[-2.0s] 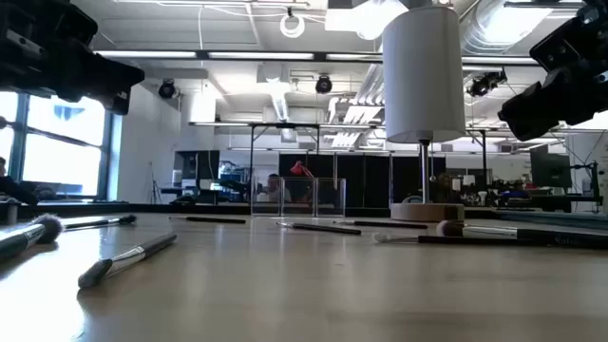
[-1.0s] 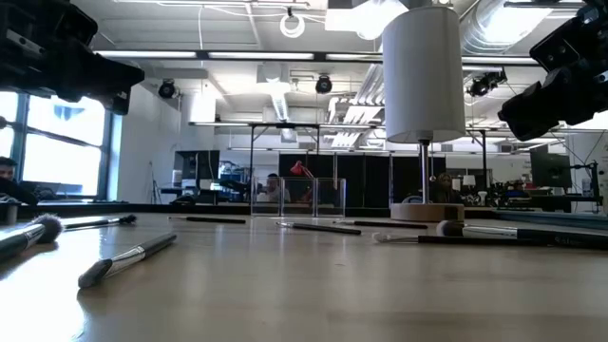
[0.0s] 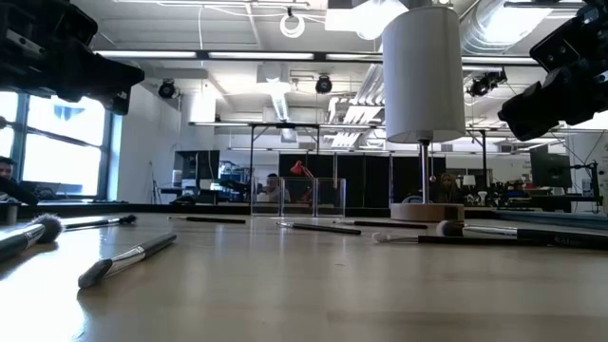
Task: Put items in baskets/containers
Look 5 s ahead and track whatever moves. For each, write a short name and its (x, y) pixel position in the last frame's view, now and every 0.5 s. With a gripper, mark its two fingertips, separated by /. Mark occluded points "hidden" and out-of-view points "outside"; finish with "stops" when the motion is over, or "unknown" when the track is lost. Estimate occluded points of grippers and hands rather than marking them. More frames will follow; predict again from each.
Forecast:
robot's left gripper: (140, 74)/(140, 74) (140, 74)/(140, 74) (135, 70)/(135, 70) (157, 109)/(157, 109) (200, 108)/(200, 108) (249, 90)/(249, 90) (307, 91)/(308, 91) (322, 113)/(322, 112) (303, 171)/(303, 171) (287, 184)/(300, 180) (280, 213)/(296, 209)

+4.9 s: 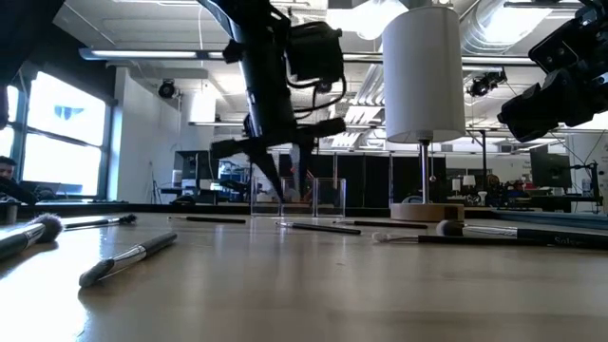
slim black makeup brush: (318, 228) (303, 228) (287, 229) (291, 229) (290, 229) (293, 224) (316, 200) (338, 177) (320, 134) (287, 124) (261, 128)
robot's left gripper: (282, 203)/(297, 199) (278, 222)/(294, 219) (272, 220)/(287, 217) (269, 226)/(285, 224) (269, 227)/(284, 225) (271, 228)/(276, 227) (282, 225)/(282, 225) (348, 178)/(348, 178) (324, 116)/(324, 116) (288, 86)/(288, 86) (256, 94)/(256, 94)

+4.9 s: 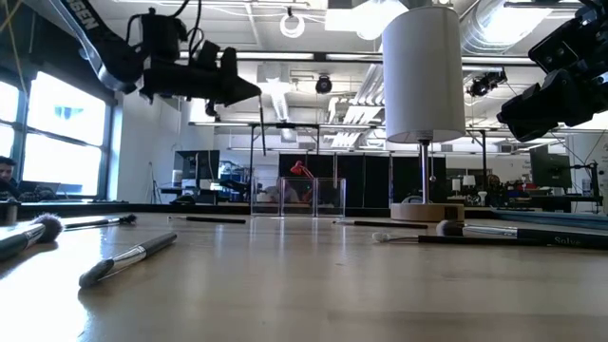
slim black makeup brush: (262, 123) (258, 144) (257, 152) (262, 161) (263, 172) (263, 184) (272, 190) stops
robot's left gripper: (260, 90)/(260, 90) (260, 111)/(260, 111) (260, 117)/(260, 117) (266, 127)/(266, 127) (265, 135)/(265, 135) (263, 137)/(265, 136) (271, 100)/(274, 97) (277, 72)/(282, 67) (229, 80)/(238, 70) (174, 97)/(177, 91) (179, 63)/(179, 63)
robot's right gripper: (501, 118)/(501, 118) (501, 118)/(501, 118) (501, 118)/(501, 118) (501, 119)/(501, 119) (501, 119)/(501, 119) (501, 119)/(501, 119) (501, 119)/(501, 119) (501, 119)/(500, 119) (499, 114)/(499, 114) (474, 48)/(474, 48) (423, 62)/(423, 62)

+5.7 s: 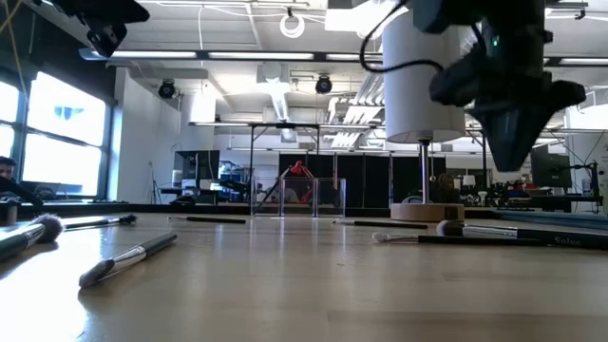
black and silver makeup brush: hidden hidden hidden hidden hidden (391, 130) (324, 118) (323, 148) (322, 178) (323, 188) (323, 190)
robot's left gripper: (150, 17)/(150, 17) (147, 12)/(147, 12) (147, 12)/(147, 12) (149, 13)/(148, 13) (159, 32)/(159, 32) (174, 63)/(174, 63) (182, 56)/(182, 56) (183, 55)/(183, 55) (183, 56)/(183, 56) (183, 55)/(183, 55) (185, 52)/(186, 48)
robot's right gripper: (506, 172)/(514, 171) (498, 212)/(515, 211) (509, 234)/(523, 234) (505, 236)/(506, 236) (485, 205)/(485, 205) (356, 79)/(356, 79) (323, 92)/(323, 92) (319, 127)/(319, 127) (321, 135)/(323, 135) (313, 88)/(318, 88) (347, 94)/(348, 94)

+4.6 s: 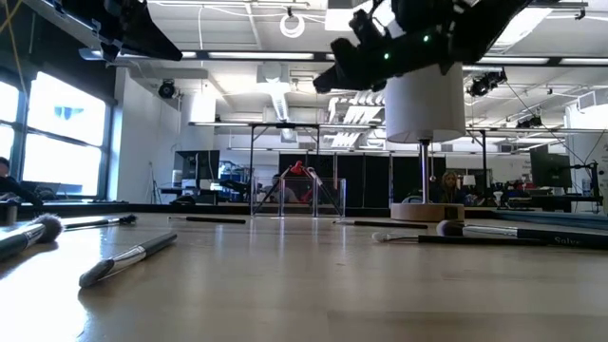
robot's left gripper: (183, 55)/(183, 55) (184, 56)/(187, 48) (188, 74)/(205, 53) (203, 138)/(226, 122) (182, 178)/(205, 170) (170, 196)/(193, 191) (161, 208)/(184, 204) (160, 212)/(183, 207) (158, 217)/(176, 213) (158, 219)/(175, 216) (158, 220)/(172, 217)
robot's right gripper: (314, 82)/(318, 83) (364, 106)/(365, 106) (467, 146)/(467, 146) (477, 138)/(477, 138) stops

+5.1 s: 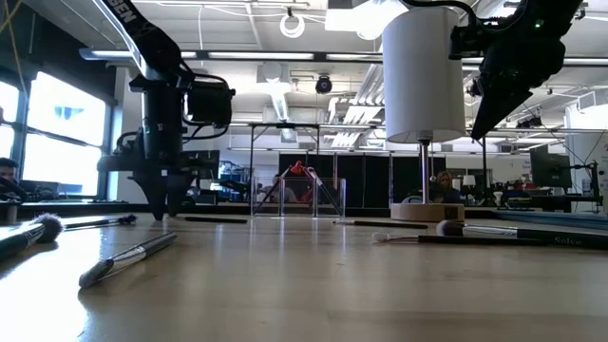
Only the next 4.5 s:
slim black makeup brush: (208, 219) (213, 213) (219, 207) (224, 201) (250, 155) (267, 114) (273, 124) (274, 142) (273, 161) (273, 181)
robot's left gripper: (159, 220)/(170, 218) (161, 220)/(166, 219) (165, 218)/(166, 218) (211, 193)/(211, 193) (253, 150)/(253, 150) (278, 88)/(278, 88) (288, 94)/(288, 94) (280, 106)/(280, 106) (284, 129)/(284, 129) (283, 138)/(285, 137)
robot's right gripper: (475, 138)/(475, 138) (474, 138)/(474, 138) (471, 137)/(471, 137) (465, 134)/(465, 134) (467, 135)/(467, 135) (465, 134)/(465, 134) (461, 134)/(461, 134) (439, 123)/(439, 123) (428, 121)/(428, 121) (426, 122)/(426, 122)

